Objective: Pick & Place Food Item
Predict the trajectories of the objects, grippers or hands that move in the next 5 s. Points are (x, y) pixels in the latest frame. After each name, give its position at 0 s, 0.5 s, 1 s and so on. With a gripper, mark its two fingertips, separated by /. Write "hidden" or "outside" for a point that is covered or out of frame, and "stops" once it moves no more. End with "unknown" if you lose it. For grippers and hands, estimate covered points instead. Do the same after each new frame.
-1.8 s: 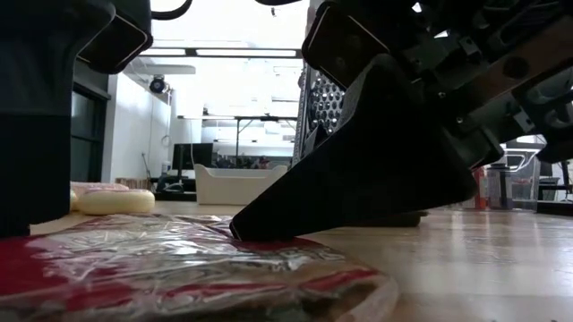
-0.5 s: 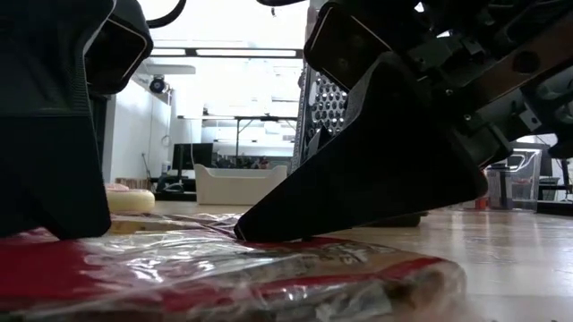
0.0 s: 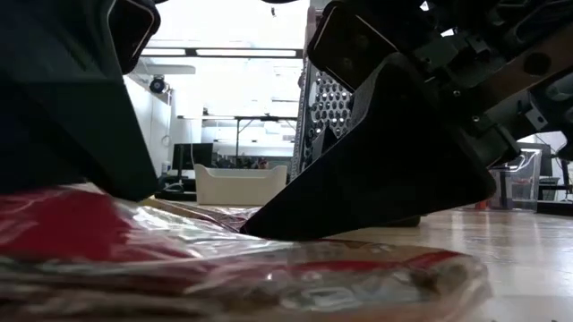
red plastic food package: (188, 265) (181, 252) (175, 241) (179, 256) (179, 256) (181, 256) (188, 254) (188, 254) (206, 192) (204, 86) (133, 49)
robot's left gripper: (214, 156)/(257, 104) (226, 145)/(268, 89) (250, 119)/(293, 57) (220, 154)/(260, 109) (232, 143)/(243, 131) (233, 142)/(241, 132) (240, 141)/(249, 132) (236, 143)/(245, 134) (230, 145)/(239, 135) (235, 9)/outside outside
robot's right gripper: (281, 259)/(270, 258) (280, 257)/(269, 256) (278, 252)/(267, 253) (275, 249)/(265, 250) (276, 249)/(265, 250) (275, 232)/(262, 237) (299, 139)/(279, 158) (340, 141)/(312, 159) (403, 55)/(364, 87) (433, 75)/(388, 103) (465, 113)/(417, 136)

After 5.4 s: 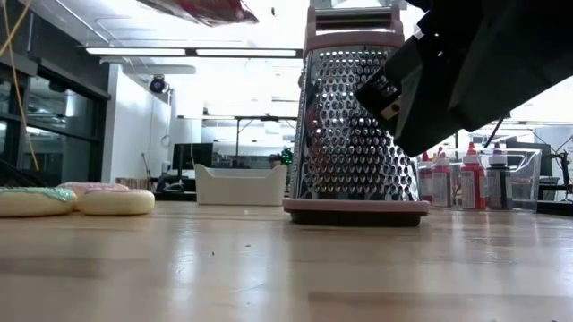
red plastic food package: (190, 3) hidden (63, 0) (33, 27) (3, 54) hidden hidden hidden hidden hidden hidden
robot's right gripper: (465, 113)/(418, 138) (464, 112)/(418, 137) (462, 101)/(417, 131) (452, 84)/(411, 120) (445, 70)/(404, 108) (444, 69)/(404, 107) (465, 62)/(418, 103) stops

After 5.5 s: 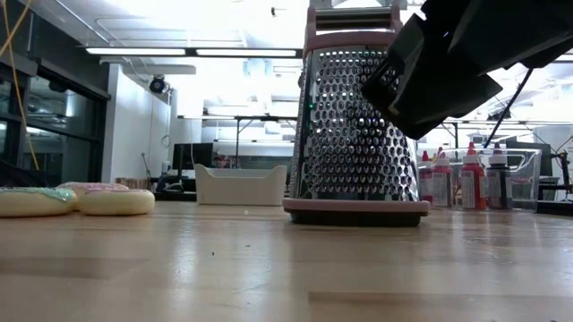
robot's left gripper: outside outside (28, 43)/(38, 34) (95, 49)/(104, 38) (144, 49)/(152, 36) (175, 53)/(181, 41) (183, 58)/(187, 47) (184, 57)/(189, 46) stops
robot's right gripper: (469, 58)/(420, 101) outside outside outside outside outside (472, 17)/(461, 32) (480, 38)/(468, 52) (476, 53)/(465, 67) (477, 44)/(465, 59) (468, 63)/(459, 76)

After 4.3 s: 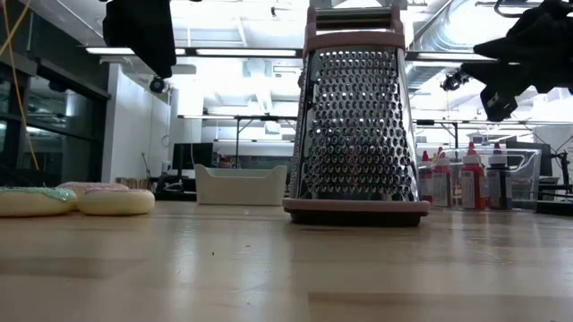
robot's left gripper: (186, 56)/(191, 45) (186, 56)/(191, 45) (186, 56)/(191, 44) (186, 56)/(191, 44) (183, 54)/(188, 42) (183, 54)/(188, 42) (183, 54)/(188, 42) (183, 54)/(188, 42) (183, 54)/(188, 42) (183, 54)/(188, 42) (174, 78)/(178, 72)
robot's right gripper: (475, 53)/(464, 67) (468, 59)/(459, 72) (484, 64)/(471, 78) (472, 71)/(461, 84) (444, 90)/(439, 101) (441, 99)/(437, 108) (440, 113)/(436, 121) stops

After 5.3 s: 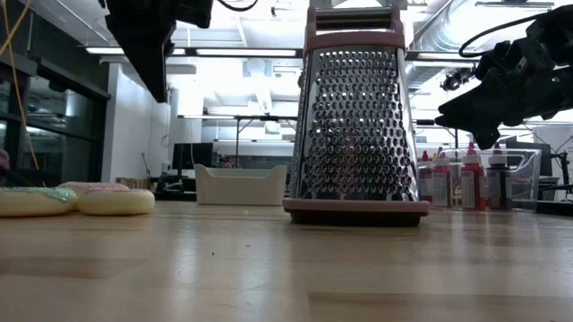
robot's left gripper: (176, 85)/(176, 82) (167, 83)/(155, 75) (178, 74)/(167, 63) (182, 73)/(170, 61) (184, 85)/(174, 73) (172, 77)/(164, 68) (151, 112)/(143, 105) (151, 132)/(141, 128) (160, 149)/(150, 147) (156, 157)/(147, 155) (159, 164)/(142, 161)

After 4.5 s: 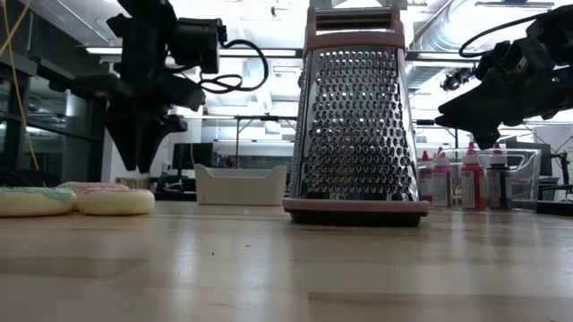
pale donut with lilac icing: (116, 202) (116, 202) (116, 202) (117, 202) (117, 202) (118, 202) (150, 154) (171, 119) (182, 112) (195, 119) (239, 125)
robot's left gripper: (156, 157)/(147, 155) (159, 164)/(142, 161) (158, 176)/(140, 175) (157, 189)/(138, 188) (156, 189)/(141, 189) (153, 189)/(143, 189) (174, 151)/(167, 148) (191, 109)/(188, 103) (198, 106)/(197, 101) (202, 109)/(203, 103) (239, 118)/(242, 114)

